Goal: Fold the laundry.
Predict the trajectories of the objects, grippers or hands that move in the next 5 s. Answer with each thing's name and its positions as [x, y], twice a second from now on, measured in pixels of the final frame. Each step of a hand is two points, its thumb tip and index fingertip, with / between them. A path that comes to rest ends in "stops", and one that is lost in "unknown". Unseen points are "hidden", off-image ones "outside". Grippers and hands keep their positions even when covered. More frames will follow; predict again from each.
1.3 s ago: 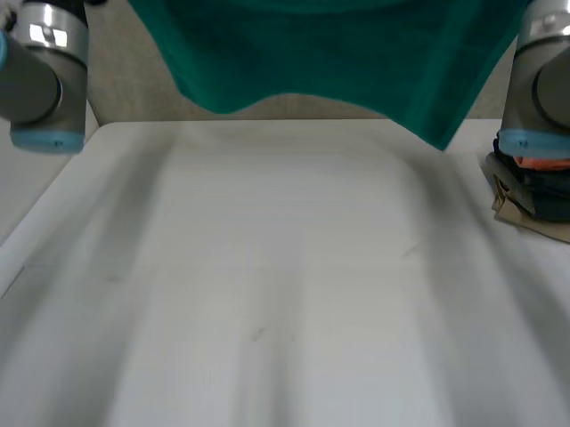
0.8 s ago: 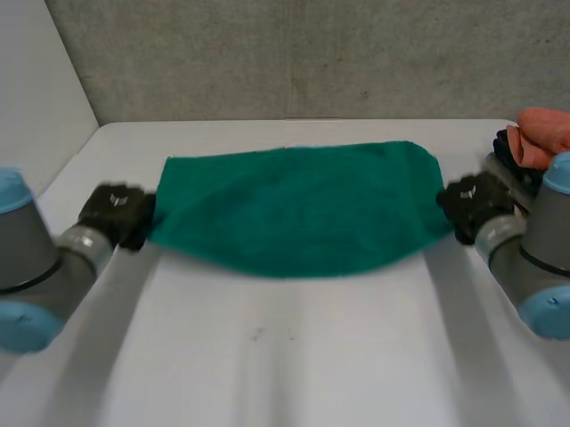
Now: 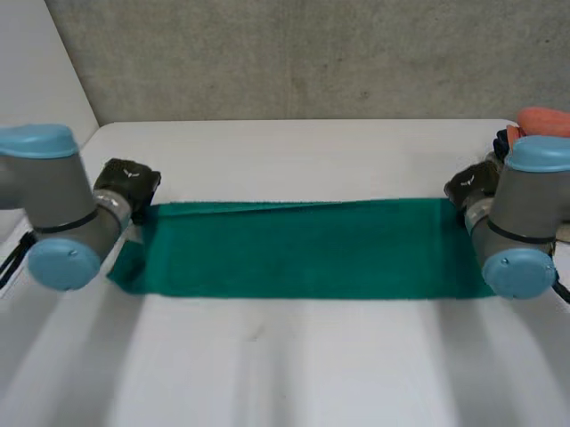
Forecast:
green towel: [307, 250] [305, 248] [321, 251] [368, 261] [292, 259] [292, 262] [280, 262] [270, 261] [266, 260] [249, 259] [247, 260]
left robot hand: [144, 219]/[155, 197] [159, 237]/[178, 169] [151, 250]/[169, 175] [141, 239]/[159, 159] [142, 245]/[160, 163] [204, 244]/[232, 159] [201, 235]/[226, 148] [210, 239]/[231, 158] [247, 281]/[265, 231] [206, 291]/[225, 233] [216, 295]/[236, 226]
right robot hand: [462, 221]/[450, 197] [473, 236]/[452, 168] [481, 288]/[463, 240] outside [259, 267]/[232, 238] [387, 310]/[363, 247] [335, 269]/[313, 192] [306, 244]/[287, 157] [343, 278]/[330, 198] [282, 289]/[267, 218] [284, 290]/[269, 219]

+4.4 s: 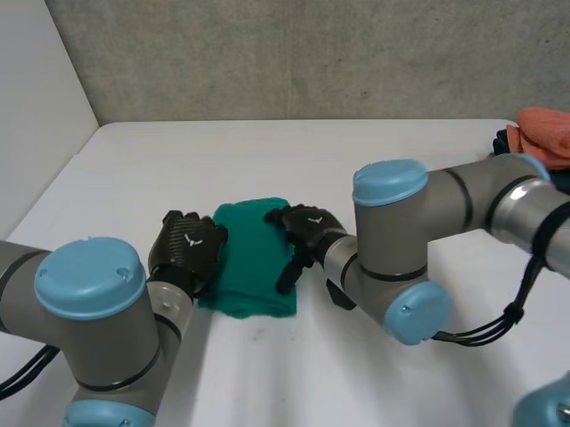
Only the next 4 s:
green towel: [249, 259] [247, 260] [247, 261] [246, 261] [244, 257] [301, 211] [398, 138] [563, 100] [562, 121]
left robot hand: [204, 290]/[223, 234] [214, 294]/[234, 227] [217, 259]/[242, 183] [248, 227]/[297, 143] [271, 221]/[335, 134] [271, 216]/[335, 128] [267, 209]/[330, 119] [270, 212]/[334, 119] [278, 223]/[345, 132]
right robot hand: [281, 289]/[266, 218] [283, 290]/[269, 219] [288, 285]/[266, 210] [272, 304]/[245, 233] [257, 310]/[230, 243] [316, 241]/[290, 178] [417, 135]/[395, 80] outside outside

